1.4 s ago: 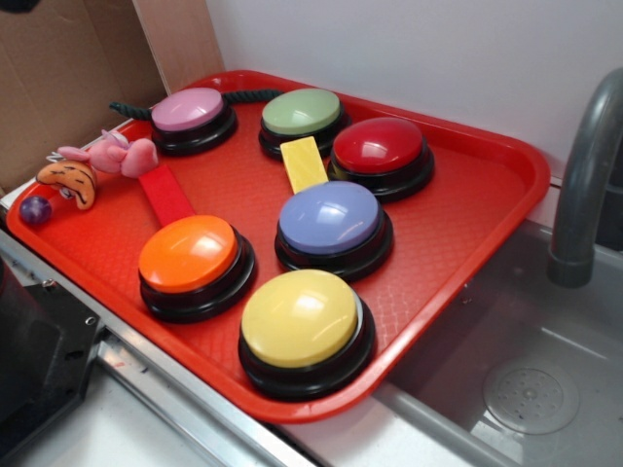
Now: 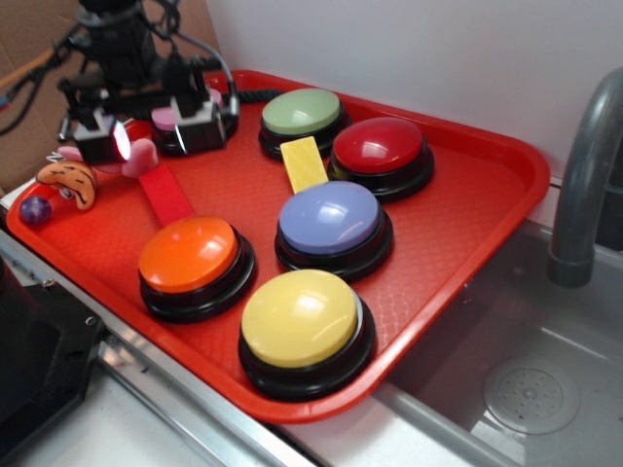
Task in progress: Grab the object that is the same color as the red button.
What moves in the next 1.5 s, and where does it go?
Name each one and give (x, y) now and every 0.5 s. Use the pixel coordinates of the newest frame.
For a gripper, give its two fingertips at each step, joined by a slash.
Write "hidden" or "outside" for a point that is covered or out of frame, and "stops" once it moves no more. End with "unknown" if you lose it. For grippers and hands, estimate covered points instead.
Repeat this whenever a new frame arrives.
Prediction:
red rectangular block: (166, 197) (166, 197) (170, 180) (178, 138)
robot's right gripper: (122, 165)/(199, 152) (128, 215)/(197, 195) (144, 220)/(194, 202) (157, 167)/(207, 157)

